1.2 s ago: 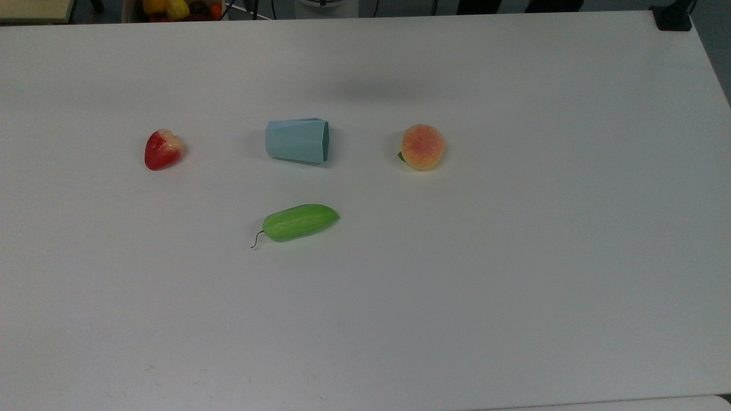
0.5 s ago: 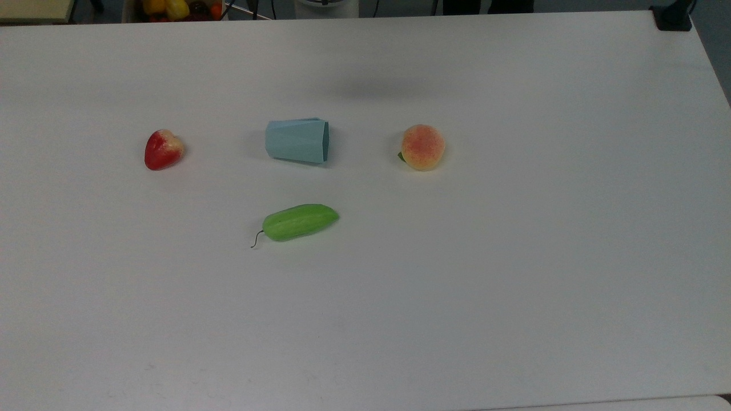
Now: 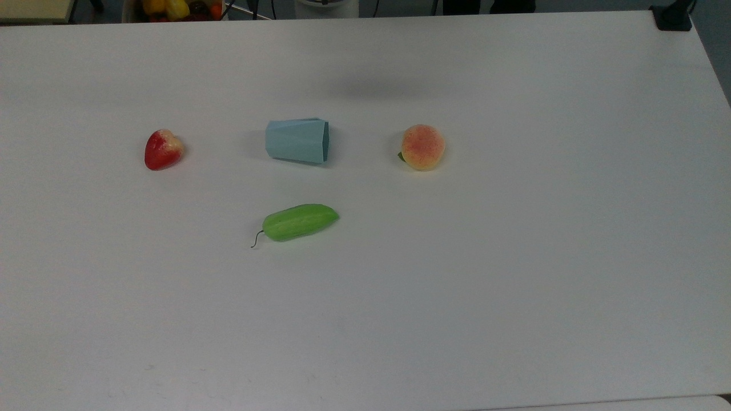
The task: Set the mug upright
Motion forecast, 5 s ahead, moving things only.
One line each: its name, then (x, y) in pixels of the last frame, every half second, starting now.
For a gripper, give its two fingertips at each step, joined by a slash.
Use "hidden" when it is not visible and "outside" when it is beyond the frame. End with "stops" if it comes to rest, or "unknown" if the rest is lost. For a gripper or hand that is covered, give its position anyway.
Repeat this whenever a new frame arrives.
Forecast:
light blue hexagonal mug: (297, 140) (297, 140) (297, 140) (297, 140) (297, 140) (297, 140) (297, 141) (296, 141) (295, 139) (307, 124) (304, 96)
gripper: (257, 8)/(321, 1) (251, 11)/(316, 4) (270, 25)/(332, 19) (299, 36)/(360, 40) (314, 70)/(369, 81) (307, 110)/(355, 123) (292, 125)/(334, 137) (281, 133)/(295, 138) (277, 133)/(286, 136) (284, 129)/(289, 130) (281, 96)/(286, 96)

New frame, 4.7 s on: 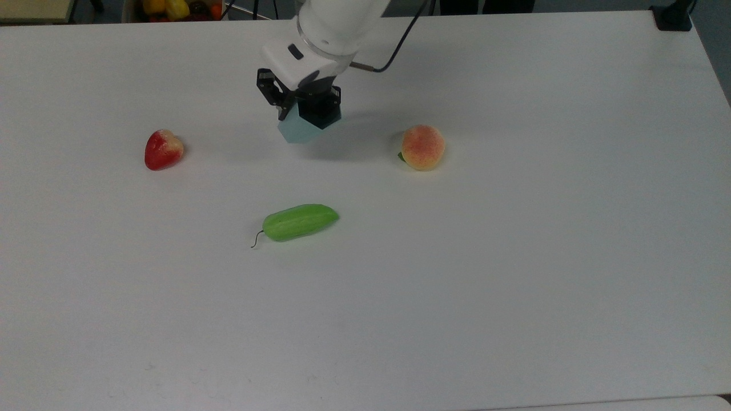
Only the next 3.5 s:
light blue hexagonal mug: (310, 116) (301, 82) (266, 115) (260, 136) (263, 145) stops
gripper: (283, 118)/(288, 119) (279, 97)/(284, 96) (244, 130)/(248, 128) (242, 155)/(247, 154) (242, 162)/(259, 157) (223, 146)/(276, 135) (213, 26)/(275, 22) outside

